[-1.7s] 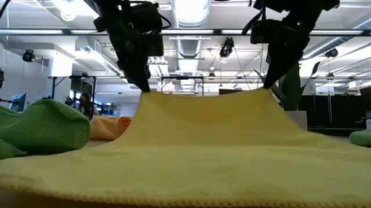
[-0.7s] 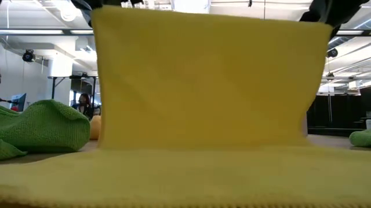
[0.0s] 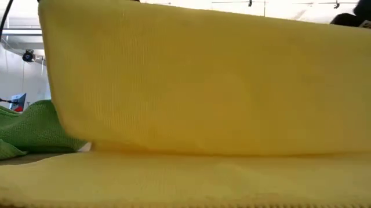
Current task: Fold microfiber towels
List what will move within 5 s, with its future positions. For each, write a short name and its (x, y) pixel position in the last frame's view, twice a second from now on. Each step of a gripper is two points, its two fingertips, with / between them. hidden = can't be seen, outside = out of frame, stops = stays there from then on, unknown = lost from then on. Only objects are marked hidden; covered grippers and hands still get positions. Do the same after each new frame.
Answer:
yellow microfiber towel: (203, 116) (196, 131) (190, 146) (185, 157) (185, 158) (185, 158) (185, 158) (185, 157) (191, 151) (199, 141) (207, 135)
robot's left gripper: outside outside (15, 11)/(15, 11) (33, 19)/(33, 19) (37, 23)/(37, 23) (36, 24)/(36, 24) (33, 21)/(33, 21) (36, 15)/(36, 15) (37, 17)/(37, 17) outside (146, 5)/(146, 5)

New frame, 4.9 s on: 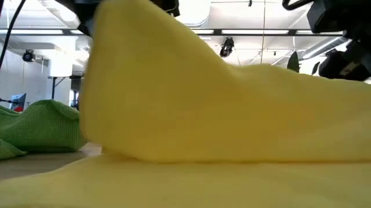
yellow microfiber towel: (206, 133) (212, 143) (217, 154) (219, 144) (219, 140) (223, 136) (226, 132) (230, 129) (231, 129) (227, 138) (226, 138)
robot's left gripper: outside (158, 45)/(158, 45) (158, 86)/(158, 86) (156, 91)/(156, 91) (152, 74)/(152, 74) (140, 71)/(140, 71) (131, 79)/(131, 79) (128, 66)/(128, 66) (122, 59)/(122, 59) (115, 83)/(115, 83) (107, 74)/(107, 74)
robot's right gripper: outside (317, 77)/(317, 77) (281, 90)/(281, 90) (271, 94)/(271, 94) (280, 92)/(280, 92) (302, 85)/(302, 85) (329, 81)/(329, 81) (362, 71)/(362, 71) outside outside outside

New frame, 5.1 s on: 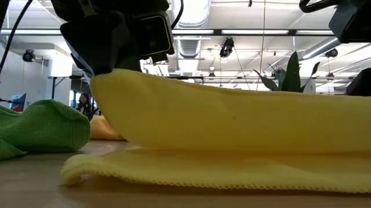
yellow microfiber towel: (226, 138) (228, 138) (227, 147) (224, 158) (223, 163) (223, 163) (223, 161) (229, 146) (229, 142) stops
robot's left gripper: (106, 72)/(106, 72) (102, 66)/(102, 66) (97, 65)/(97, 65) (100, 79)/(98, 75) (139, 73)/(130, 46) (186, 106)/(183, 98) (173, 145)/(172, 143) (162, 143)/(162, 143) (159, 126)/(160, 125) (166, 63)/(168, 57) (169, 42)/(170, 32)
robot's right gripper: outside outside outside outside outside (357, 113)/(347, 117) (316, 152)/(310, 152) (270, 145)/(268, 144) (265, 131)/(264, 131) (268, 80)/(268, 83) (300, 75)/(298, 81)

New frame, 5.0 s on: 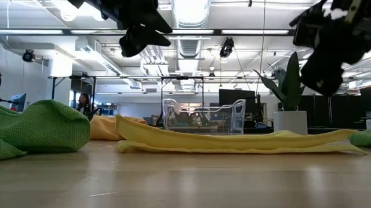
yellow microfiber towel: (229, 142) (229, 142) (229, 142) (223, 142) (218, 141) (214, 141) (214, 142) (206, 146) (204, 146) (218, 146) (254, 149)
robot's left gripper: (169, 42)/(170, 32) (166, 48)/(166, 37) (167, 120)/(164, 119) (154, 139)/(151, 136) (161, 106)/(160, 98) (192, 108)/(191, 105) (181, 143)/(178, 140) (171, 137)/(170, 130) (199, 112)/(201, 104) (187, 130)/(188, 128) (173, 143)/(173, 140)
robot's right gripper: (300, 75)/(298, 81) (280, 64)/(281, 71) (251, 109)/(255, 113) (282, 143)/(285, 142) (263, 123)/(264, 122) (255, 88)/(258, 92) (285, 139)/(291, 141) (270, 141)/(274, 142) (245, 120)/(247, 121) (257, 122)/(260, 124) (260, 142)/(262, 142)

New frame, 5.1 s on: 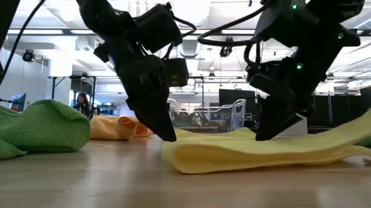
orange microfiber towel: (119, 128) (119, 128) (119, 128) (118, 128) (120, 128) (124, 128) (128, 128) (130, 128) stops
robot's left gripper: (172, 141)/(173, 138) (163, 110)/(166, 104) (155, 118)/(159, 111) (152, 131)/(159, 124) (161, 139)/(168, 133) (169, 141)/(171, 140) (178, 135)/(178, 135) (179, 133)/(179, 133) stops
robot's right gripper: (258, 141)/(261, 141) (259, 106)/(262, 109) (245, 114)/(251, 117) (233, 118)/(239, 121) (243, 111)/(248, 113) (243, 110)/(249, 112) (244, 115)/(249, 119) (252, 125)/(258, 128) (253, 139)/(258, 141) (245, 143)/(250, 145) (251, 141)/(251, 142)

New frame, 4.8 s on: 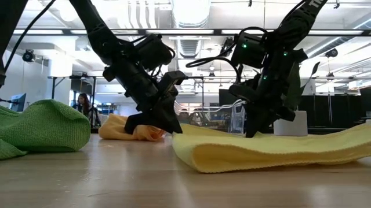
yellow microfiber towel: (269, 149) (262, 144) (255, 140) (248, 135) (245, 129) (243, 123) (245, 118) (247, 115) (247, 113) (262, 120) (272, 128)
robot's left gripper: (180, 132)/(180, 132) (191, 113)/(191, 113) (194, 98)/(194, 98) (193, 99)/(193, 99) (189, 80)/(189, 80) (184, 84)/(184, 84) (182, 76)/(182, 76) (179, 62)/(179, 62) (162, 61)/(162, 61) (184, 75)/(184, 75) (181, 105)/(181, 105)
robot's right gripper: (253, 146)/(254, 146) (240, 125)/(240, 125) (240, 107)/(240, 107) (253, 97)/(253, 97) (256, 85)/(256, 85) (262, 69)/(262, 69) (274, 48)/(274, 48) (299, 36)/(299, 36) (318, 55)/(318, 55) (351, 82)/(351, 82) outside

